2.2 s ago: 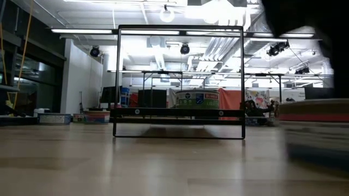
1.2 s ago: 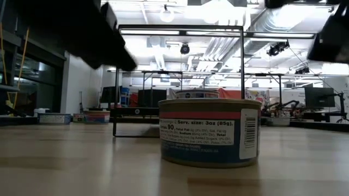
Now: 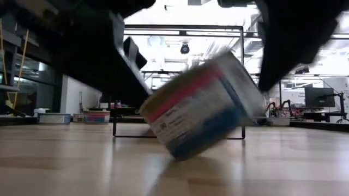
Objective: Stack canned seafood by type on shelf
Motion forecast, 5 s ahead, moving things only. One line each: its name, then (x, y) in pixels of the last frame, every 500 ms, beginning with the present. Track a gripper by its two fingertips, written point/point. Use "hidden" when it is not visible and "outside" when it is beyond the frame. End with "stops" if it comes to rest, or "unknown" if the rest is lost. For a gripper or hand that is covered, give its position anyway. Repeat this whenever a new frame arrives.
blue and pink salmon can: (202, 106) (149, 106) (154, 106) (173, 107) (179, 107) (182, 107) (212, 71) (207, 71) (203, 72) (198, 74) (187, 84)
black metal shelf: (179, 88) (179, 88) (179, 88) (177, 88) (167, 89) stops
green tuna can: hidden (197, 101) (197, 101) hidden hidden hidden hidden hidden hidden (189, 101) (189, 101)
robot's left gripper: (150, 115)/(150, 115) (102, 146)/(102, 146) (154, 109)/(154, 109) (181, 61)/(181, 61) outside outside outside outside outside outside outside
robot's right gripper: (257, 97)/(257, 97) (227, 31)/(227, 31) (225, 4)/(225, 4) outside outside/(170, 22) (186, 63)/(177, 80) (224, 49)/(213, 64) outside (262, 49)/(267, 52) (195, 75)/(197, 75) (177, 92)/(177, 88)

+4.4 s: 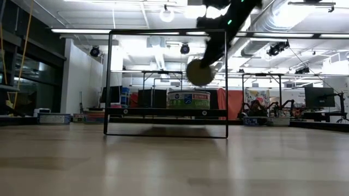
blue and pink salmon can: (200, 72) (189, 82) (179, 91) (168, 100) (167, 103) stops
robot's left gripper: outside outside outside outside outside outside (133, 28)/(133, 28) (128, 42)/(128, 42) (109, 68)/(109, 68) (97, 92)/(97, 92) (105, 112)/(105, 112)
robot's right gripper: (202, 68)/(204, 69) (179, 90)/(179, 87) (169, 98)/(169, 94) (173, 104)/(173, 97) (172, 100)/(172, 94) (174, 89)/(174, 89) (178, 97)/(178, 97) (171, 101)/(171, 101) (180, 96)/(180, 96) (197, 81)/(197, 81) (241, 79)/(241, 79)

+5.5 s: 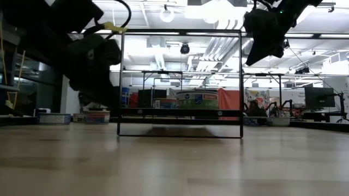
black metal shelf: (180, 89) (190, 89) stops
green tuna can: (197, 101) (204, 102) stops
robot's left gripper: (124, 105)/(124, 105) (119, 106)/(119, 106) (111, 68)/(111, 68) (81, 59)/(81, 59) (30, 4)/(30, 4) outside outside outside outside outside outside
robot's right gripper: (248, 65)/(248, 65) (253, 64)/(253, 64) (253, 64)/(253, 64) (253, 54)/(253, 54) (301, 44)/(301, 44) outside outside outside outside outside outside

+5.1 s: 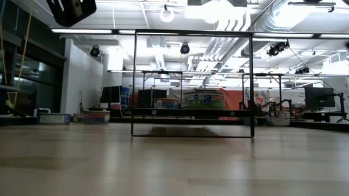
blue and pink salmon can: hidden hidden (339, 138) (269, 137) (255, 137) (254, 137) (248, 133) (227, 119) (192, 106) stops
robot's left gripper: outside outside outside outside (197, 28)/(197, 28) (210, 82)/(210, 82) (195, 96)/(195, 96) (178, 110)/(178, 110) (160, 130)/(160, 130) (107, 133)/(107, 133) outside
robot's right gripper: outside outside (318, 137)/(318, 137) (224, 23)/(224, 23) outside (330, 137)/(330, 137) (303, 131)/(303, 131) (276, 101)/(276, 101) (256, 68)/(256, 68) (252, 16)/(252, 16) outside/(198, 17)

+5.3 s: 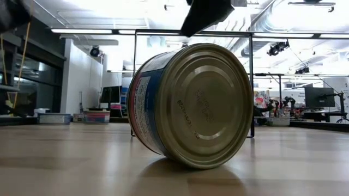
blue and pink salmon can: (191, 106) (194, 80) (197, 54) (206, 38) (241, 60) (276, 82) (244, 82) (212, 81) (201, 85) (196, 90) (195, 90)
robot's left gripper: outside outside outside outside outside outside (150, 7)/(150, 7) (158, 31)/(158, 31) (153, 28)/(153, 28) (139, 7)/(139, 7) (138, 15)/(138, 15)
robot's right gripper: outside/(189, 33) (231, 45)/(187, 67) (219, 86)/(187, 91) outside/(236, 22) outside (278, 75)/(279, 76) (215, 71)/(215, 70) (208, 80)/(207, 77) (202, 86)/(201, 81) (198, 89)/(197, 83) (197, 89)/(196, 83)

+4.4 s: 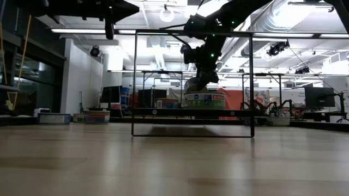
robot's left gripper: (140, 6)/(140, 6) (138, 15)/(138, 15) (138, 15)/(138, 15) (138, 16)/(138, 16) (138, 22)/(138, 22) (137, 27)/(137, 27) (134, 31)/(134, 31) (133, 36)/(133, 36) (113, 85)/(113, 85) (101, 104)/(101, 104) (98, 111)/(98, 111)
robot's right gripper: (198, 89)/(197, 83) (197, 89)/(196, 84) (197, 89)/(196, 83) (197, 90)/(196, 82) (196, 93)/(196, 84) (198, 92)/(198, 83) (196, 75)/(199, 70) (219, 77)/(221, 77) (247, 95)/(247, 95) (263, 82)/(263, 82) (257, 65)/(257, 65)

